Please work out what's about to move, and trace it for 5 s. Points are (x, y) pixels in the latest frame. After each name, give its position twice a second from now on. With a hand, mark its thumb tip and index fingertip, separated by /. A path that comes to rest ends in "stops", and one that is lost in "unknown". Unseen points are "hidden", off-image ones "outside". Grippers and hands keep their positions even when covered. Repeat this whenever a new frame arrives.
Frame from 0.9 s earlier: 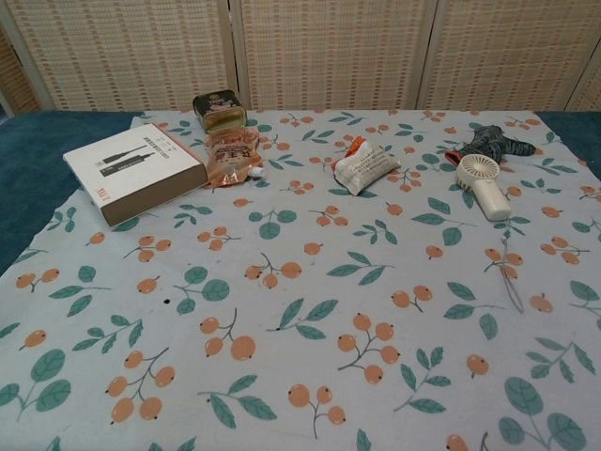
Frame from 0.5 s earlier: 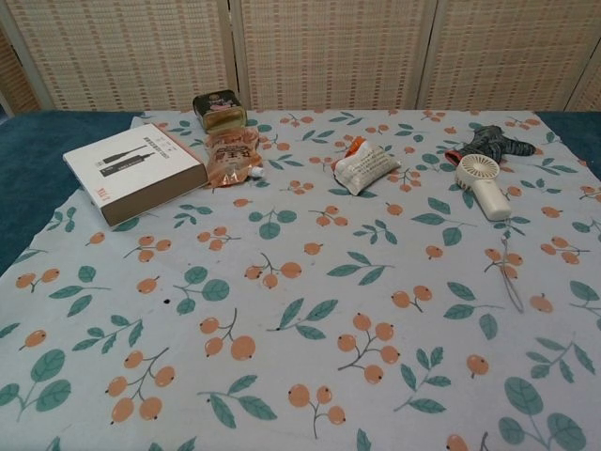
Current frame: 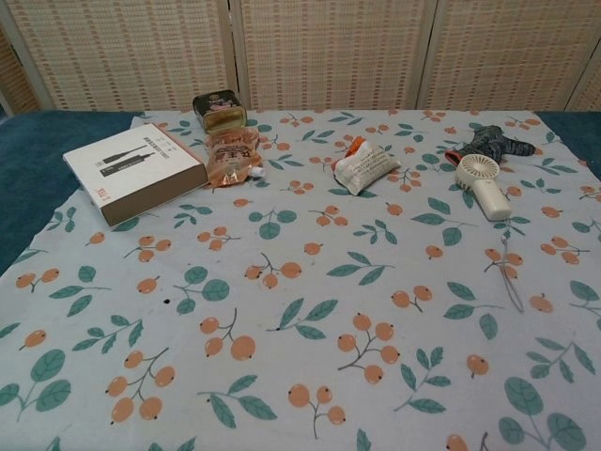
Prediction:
robot hand: outside (599, 209)/(564, 175) (586, 205)/(547, 172) (563, 200)/(523, 168) (543, 201)/(505, 170) (533, 202)/(496, 173) (530, 205)/(493, 178) (526, 207)/(490, 180) (522, 207)/(486, 180) stops

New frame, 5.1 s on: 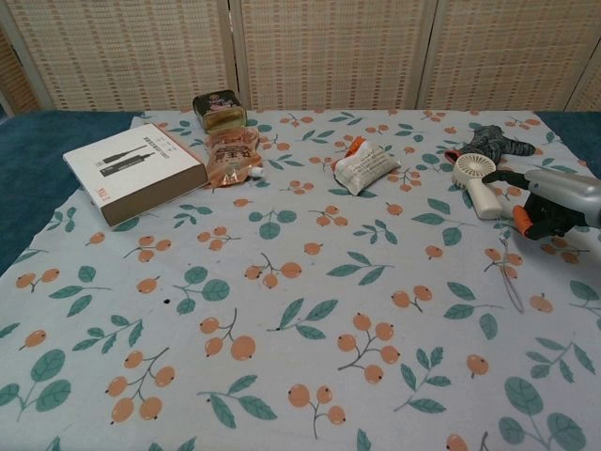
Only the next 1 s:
robot hand: (517, 208)/(482, 180) (516, 206)/(481, 179) (561, 188)/(517, 156)

